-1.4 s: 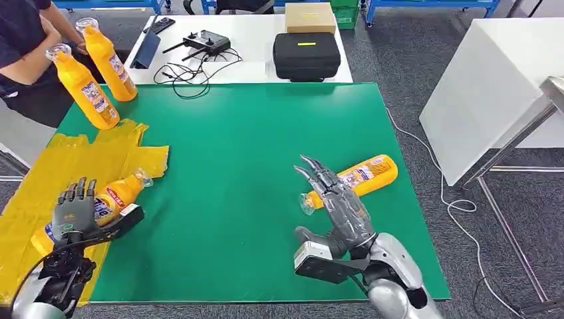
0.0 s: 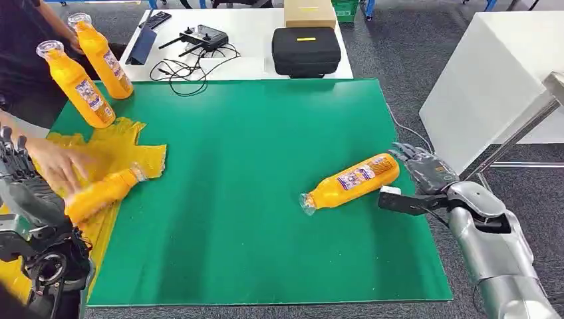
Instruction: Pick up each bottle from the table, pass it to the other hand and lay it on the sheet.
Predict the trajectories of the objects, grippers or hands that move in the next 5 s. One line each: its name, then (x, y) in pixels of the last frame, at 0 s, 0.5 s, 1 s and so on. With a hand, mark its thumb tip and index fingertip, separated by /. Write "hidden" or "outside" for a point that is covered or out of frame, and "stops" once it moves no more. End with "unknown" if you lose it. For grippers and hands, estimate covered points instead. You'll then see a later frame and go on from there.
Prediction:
orange juice bottle: (102, 194) (69, 139) (1, 72) (59, 58) (69, 55) (71, 56) (69, 57) (67, 57) stops
orange juice bottle: (352, 182) (351, 181) (352, 186) (351, 185) (349, 184) (347, 189) (335, 176) (304, 160) (250, 145) (196, 131) (165, 134)
left robot hand: (58, 197)/(22, 137) (51, 206)/(10, 137) (39, 212)/(0, 161) (26, 217)/(0, 186) (26, 213)/(0, 187) (33, 212)/(2, 178) (65, 202)/(45, 156) (99, 190)/(89, 138) (130, 175)/(119, 132) (161, 160)/(149, 125) (170, 161)/(161, 126)
right robot hand: (394, 195)/(389, 151) (377, 202)/(364, 165) (353, 179)/(345, 138) (359, 184)/(345, 149) (368, 188)/(354, 156) (369, 198)/(359, 168) (355, 194)/(351, 162) (325, 185)/(327, 151) (274, 174)/(280, 139) (224, 164)/(233, 127) (197, 168)/(206, 130)
human hand on the left: (93, 161)/(86, 182) (53, 133)/(58, 146) (5, 77)/(7, 92) (60, 80)/(72, 84) (70, 81)/(85, 84) (72, 82)/(86, 85) (70, 82)/(84, 86) stops
human hand on the right: (72, 43)/(83, 50) (71, 41)/(82, 48) (70, 41)/(81, 48) (68, 36)/(80, 44) (67, 33)/(79, 42) (69, 33)/(81, 41) (67, 33)/(79, 42) (64, 33)/(77, 42) (63, 30)/(76, 40) (61, 28)/(75, 38) (53, 22)/(67, 31)

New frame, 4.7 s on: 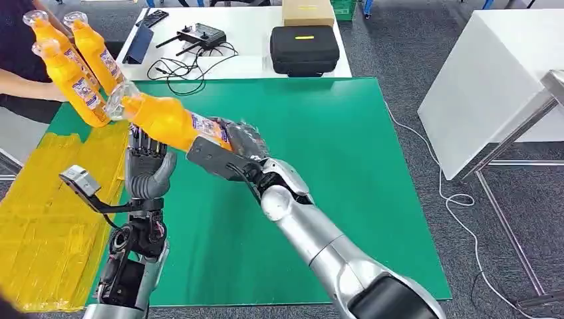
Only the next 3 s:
orange juice bottle: (175, 125) (158, 139) (141, 153) (132, 160) (128, 164) (113, 174) (106, 193)
left robot hand: (173, 154)/(161, 122) (168, 166)/(162, 128) (164, 178)/(162, 134) (160, 180)/(151, 140) (157, 176)/(133, 148) (136, 182)/(120, 152) (125, 201)/(121, 166)
right robot hand: (204, 160)/(214, 122) (191, 174)/(201, 135) (178, 187)/(188, 148) (185, 184)/(195, 139) (207, 170)/(215, 116) (241, 154)/(238, 100) (261, 153)/(250, 102)
human hand on the right: (60, 27)/(74, 37) (49, 19)/(62, 26) (37, 11)/(50, 16) (33, 6)/(47, 9) (34, 4)/(49, 4) (33, 4)/(47, 6) (48, 21)/(62, 28)

